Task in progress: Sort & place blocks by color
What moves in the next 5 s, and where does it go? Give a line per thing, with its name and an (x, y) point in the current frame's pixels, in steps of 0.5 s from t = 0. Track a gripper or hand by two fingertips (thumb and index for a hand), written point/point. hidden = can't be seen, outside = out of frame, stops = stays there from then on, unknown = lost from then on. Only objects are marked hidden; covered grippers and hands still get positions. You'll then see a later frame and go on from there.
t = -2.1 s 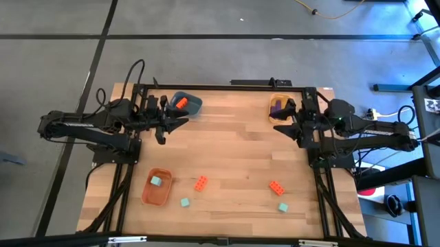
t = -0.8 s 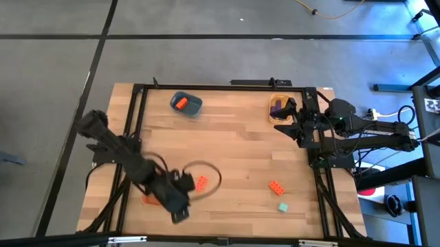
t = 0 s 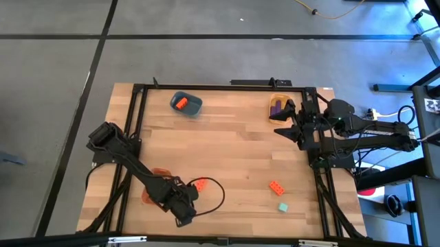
robot's left gripper: (184, 197)/(187, 208) (185, 195)/(187, 206) (186, 196)/(188, 208) (187, 197)/(188, 208) (186, 198)/(187, 209) (185, 200)/(187, 207) (187, 200)/(188, 206) (200, 149)/(201, 156) (208, 120)/(208, 126) (212, 116)/(212, 121) (212, 116)/(212, 121)

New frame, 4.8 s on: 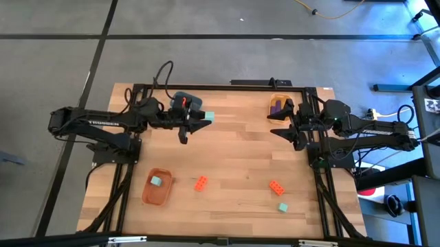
teal cube: (209, 117) (209, 117) (209, 119) (209, 121) (206, 128) (180, 167) (168, 189) hidden hidden hidden hidden
robot's left gripper: (212, 116)/(212, 121) (212, 116)/(212, 122) (212, 119)/(211, 125) (212, 120)/(211, 126) (208, 128)/(207, 134) (180, 165)/(178, 171) (168, 186)/(165, 192) (166, 184)/(163, 189) (160, 184)/(157, 189) stops

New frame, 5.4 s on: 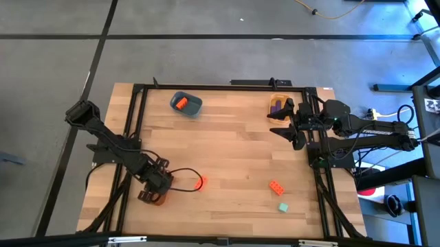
human hand: outside outside outside outside (67, 25)/(75, 21) (59, 64)/(66, 63) outside outside outside outside outside
robot's left gripper: (161, 182)/(159, 188) (163, 179)/(160, 186) (162, 179)/(159, 189) (174, 167)/(171, 178) (201, 110)/(202, 121) (209, 114)/(209, 124) (209, 113)/(209, 124) stops
robot's right gripper: (270, 130)/(267, 116) (270, 130)/(267, 116) (270, 130)/(267, 116) (270, 130)/(267, 116) (271, 128)/(268, 115) (271, 128)/(268, 114) (271, 124)/(267, 114) (279, 175)/(278, 165) (290, 200)/(299, 193) (282, 209)/(295, 206) (280, 208)/(293, 207)

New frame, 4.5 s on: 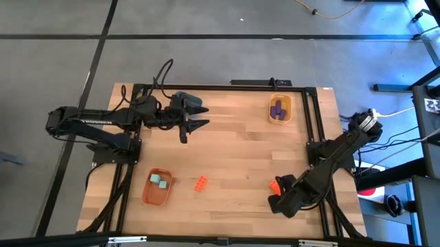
robot's right gripper: (282, 209)/(295, 206) (280, 208)/(293, 207) (277, 209)/(291, 208) (277, 209)/(290, 208) (277, 208)/(287, 208) (278, 208)/(286, 208) (284, 210)/(289, 206) (259, 177)/(261, 172) (229, 131)/(229, 126) (228, 125)/(228, 120) (228, 124)/(228, 119)

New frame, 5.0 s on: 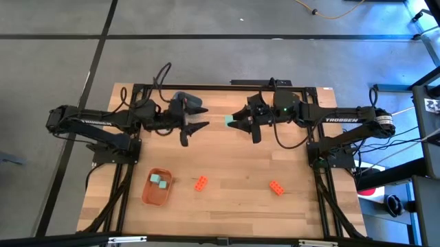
teal cube: (229, 121) (225, 115) (223, 122) (223, 123) (217, 122) (207, 119) (197, 119) (191, 120) stops
robot's left gripper: (208, 111)/(210, 122) (213, 112)/(216, 125) (226, 114)/(227, 127) (226, 120)/(227, 128) (226, 121)/(227, 128) (214, 113)/(215, 120) (200, 116)/(201, 122) (193, 116)/(194, 121) stops
robot's right gripper: (228, 124)/(228, 119) (224, 118)/(224, 114) (222, 124)/(222, 121) (223, 125)/(222, 122) (223, 126)/(223, 121) (240, 114)/(240, 108) (251, 122)/(252, 115) (258, 118)/(259, 110) (255, 121)/(255, 113) stops

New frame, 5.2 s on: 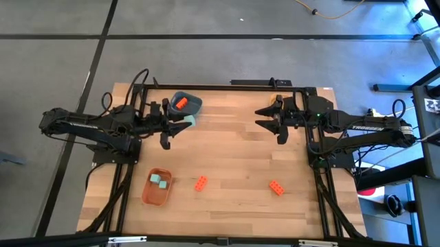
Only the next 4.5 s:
teal cube: (190, 121) (186, 138) (159, 195) hidden hidden hidden hidden hidden (153, 196) (153, 196)
robot's left gripper: (192, 116)/(192, 122) (189, 135)/(189, 141) (162, 193)/(161, 198) (160, 193)/(159, 199) (160, 191)/(159, 197) (159, 191)/(158, 199) (160, 190)/(159, 199) (163, 186)/(161, 197) (178, 158)/(179, 169) (174, 113)/(178, 123)

